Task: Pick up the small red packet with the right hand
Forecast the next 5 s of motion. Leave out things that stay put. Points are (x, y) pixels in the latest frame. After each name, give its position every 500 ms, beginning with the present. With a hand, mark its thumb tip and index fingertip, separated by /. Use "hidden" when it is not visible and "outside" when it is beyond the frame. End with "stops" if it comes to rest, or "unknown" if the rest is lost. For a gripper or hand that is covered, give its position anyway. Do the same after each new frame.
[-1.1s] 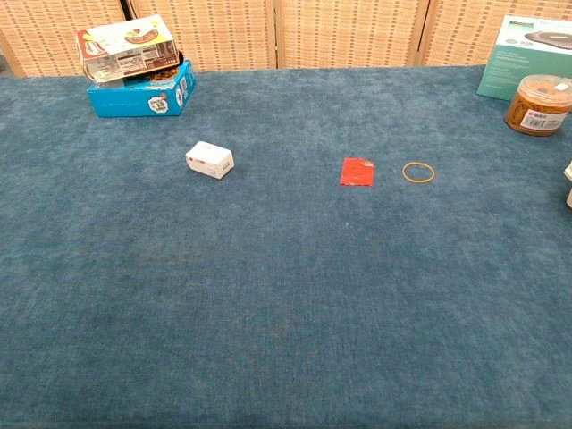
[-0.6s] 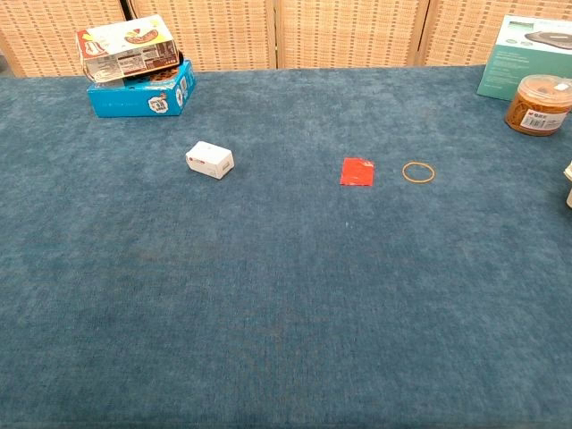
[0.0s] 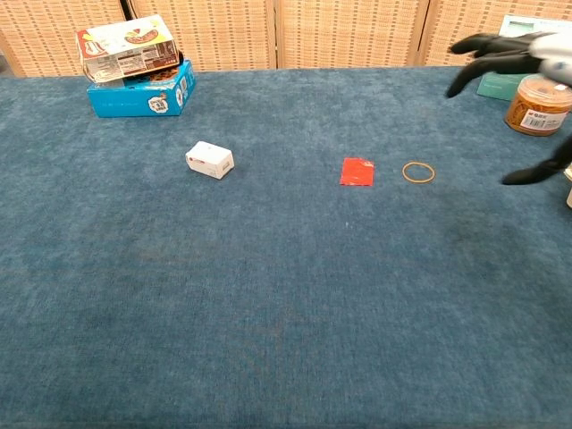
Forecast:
small red packet: (357, 172) (357, 172) (357, 172) (357, 172) (357, 172) (358, 171) (358, 170) (357, 167) (357, 167) (358, 167) (362, 158)
right robot hand: (503, 181)/(449, 95) (406, 187)/(362, 126) (356, 187)/(322, 134) (354, 188)/(324, 140) (356, 188)/(327, 139) (356, 186)/(329, 139) (360, 182)/(335, 135) (360, 173)/(343, 147) (358, 168)/(349, 159) (360, 169)/(357, 162) (366, 156)/(365, 150)

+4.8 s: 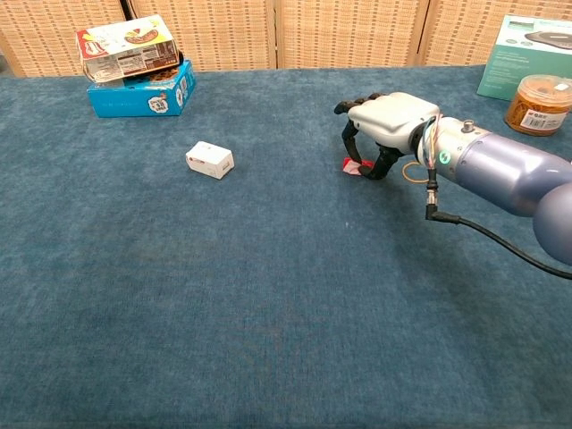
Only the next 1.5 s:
small red packet: (358, 167) (366, 145) (392, 88) (481, 91)
right robot hand: (360, 169)/(359, 163) (375, 138)/(374, 131) (403, 79)/(403, 72) (492, 73)/(492, 0)

